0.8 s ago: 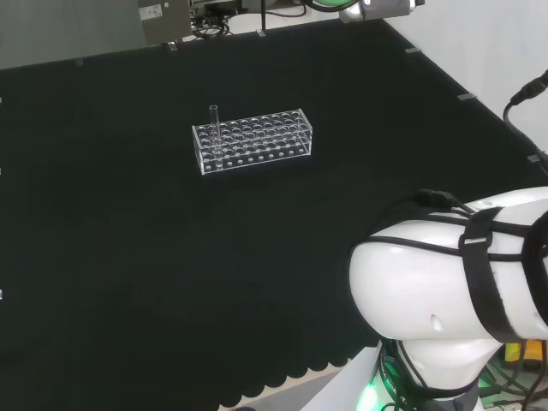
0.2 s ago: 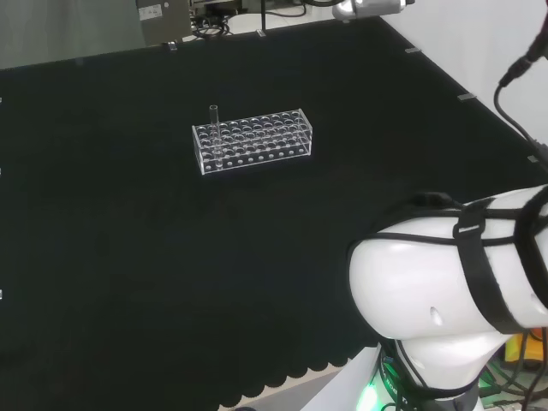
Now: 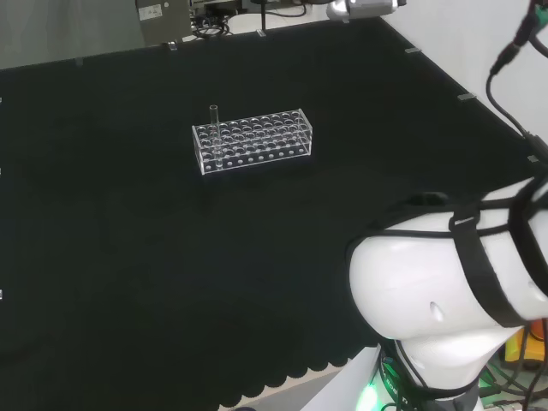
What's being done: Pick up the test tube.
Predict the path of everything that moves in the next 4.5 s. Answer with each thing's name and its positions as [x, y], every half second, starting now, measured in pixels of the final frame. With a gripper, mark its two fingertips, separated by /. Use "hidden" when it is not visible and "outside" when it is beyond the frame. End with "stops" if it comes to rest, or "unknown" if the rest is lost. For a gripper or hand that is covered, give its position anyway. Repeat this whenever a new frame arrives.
robot gripper: outside outside [227, 35]/[221, 25] [215, 57]/[209, 46] [208, 82]/[202, 71] [211, 110]/[206, 100] [211, 126]/[207, 115] [211, 131]/[207, 119] stops

